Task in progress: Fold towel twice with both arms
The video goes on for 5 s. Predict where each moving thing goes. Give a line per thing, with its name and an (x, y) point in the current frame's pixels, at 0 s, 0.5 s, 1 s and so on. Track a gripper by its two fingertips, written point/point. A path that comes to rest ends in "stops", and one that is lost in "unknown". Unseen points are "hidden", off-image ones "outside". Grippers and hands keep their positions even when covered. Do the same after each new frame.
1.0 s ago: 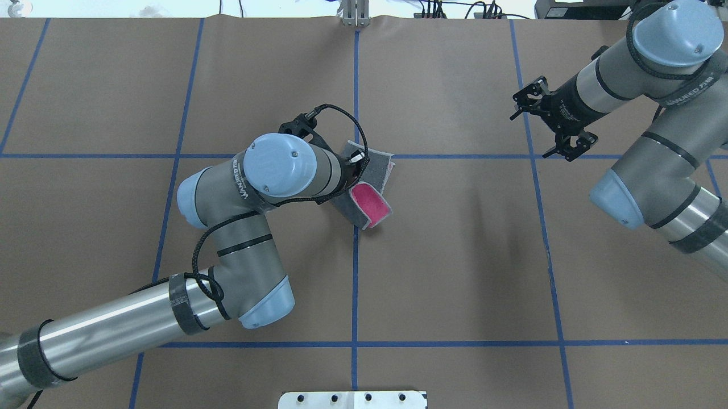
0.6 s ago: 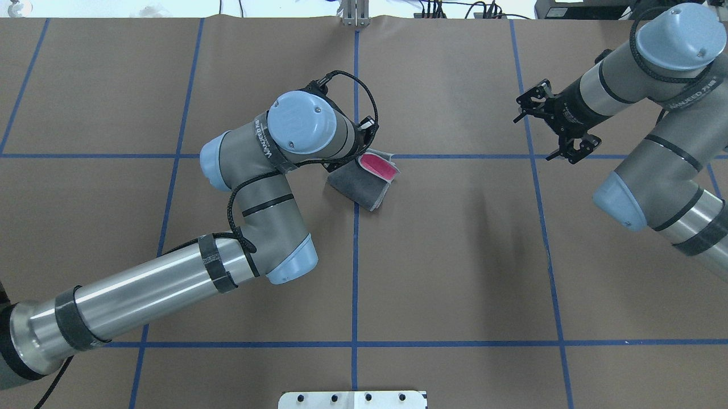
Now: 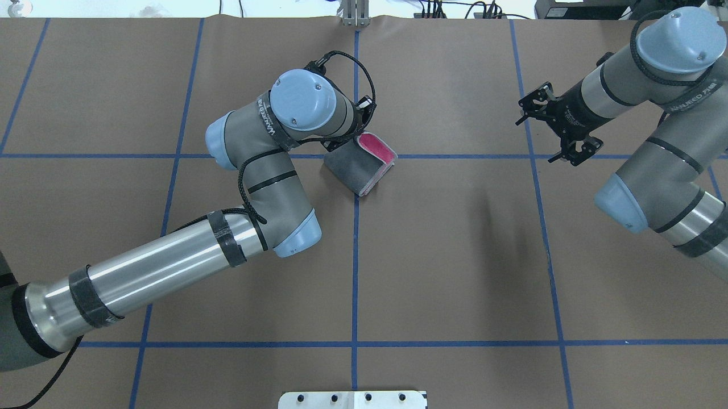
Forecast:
robot's left gripper: (360, 132)/(360, 131) (359, 128)/(360, 127) (344, 131)/(372, 106) (343, 128)/(373, 100) (341, 140)/(370, 113) (332, 156)/(361, 131) (336, 156)/(365, 130) (346, 170)/(375, 143) (353, 178)/(382, 150) (356, 179)/(385, 152) (347, 186)/(378, 157)
robot's right gripper: (520, 124)/(550, 158) (520, 124)/(550, 158) (520, 124)/(550, 157) (507, 128)/(537, 162) (484, 133)/(515, 165) (482, 131)/(512, 164) (482, 131)/(512, 164) (487, 127)/(518, 160) (494, 122)/(524, 156) (497, 121)/(527, 155) (501, 117)/(531, 151)

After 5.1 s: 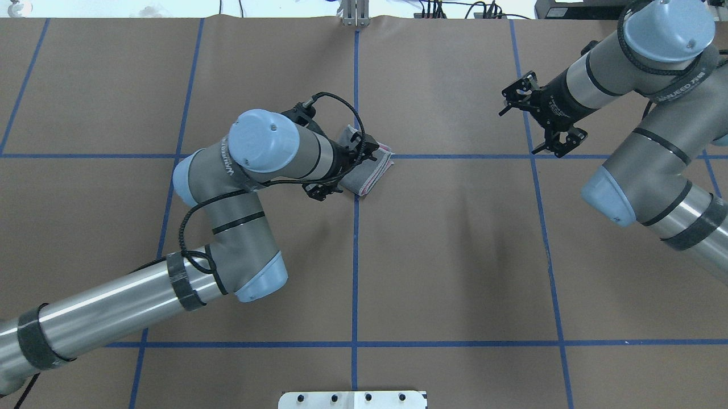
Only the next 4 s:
robot's left gripper: (335, 188)/(366, 159) (213, 175)/(251, 158) (48, 144)/(93, 152) outside outside outside outside outside outside
robot's right gripper: (503, 115)/(533, 150) (544, 108)/(579, 137) (630, 107)/(674, 121) outside outside outside outside outside outside

